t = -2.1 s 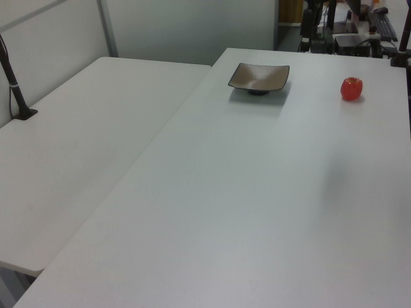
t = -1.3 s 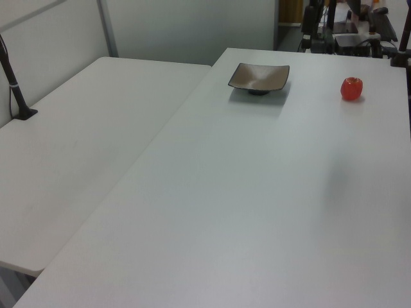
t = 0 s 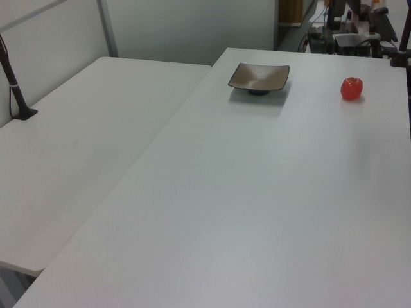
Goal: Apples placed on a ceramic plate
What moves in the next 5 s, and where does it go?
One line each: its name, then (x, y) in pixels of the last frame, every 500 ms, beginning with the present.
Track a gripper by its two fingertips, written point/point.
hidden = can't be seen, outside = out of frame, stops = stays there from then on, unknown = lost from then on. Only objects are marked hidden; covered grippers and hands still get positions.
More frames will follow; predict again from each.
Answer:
red apple: (351, 89) (351, 89) (351, 89) (351, 89) (351, 89) (351, 89) (351, 89) (352, 86) (349, 73) (335, 49) (317, 40)
robot gripper: (336, 24)/(337, 19) (344, 33)/(345, 27) (353, 51)/(352, 43) (351, 76)/(351, 66) (352, 89)/(351, 78) (354, 95)/(353, 84) (354, 95)/(353, 85) (354, 92)/(353, 84) (351, 80)/(350, 72) (336, 54)/(337, 47) (318, 44)/(319, 38)

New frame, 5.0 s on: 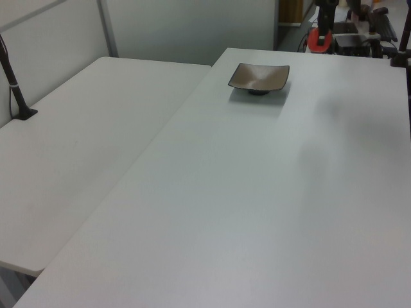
red apple: (320, 40) (291, 42) (274, 60) (266, 73) (265, 74) (264, 76) (262, 76) stops
robot gripper: (320, 44)/(322, 38) (288, 49)/(292, 42) (271, 67)/(274, 59) (262, 78)/(266, 71) (261, 80)/(264, 72) (259, 81)/(264, 71) (257, 77)/(262, 67) (255, 58)/(261, 49) (256, 40)/(261, 32) outside (319, 38)/(324, 30)

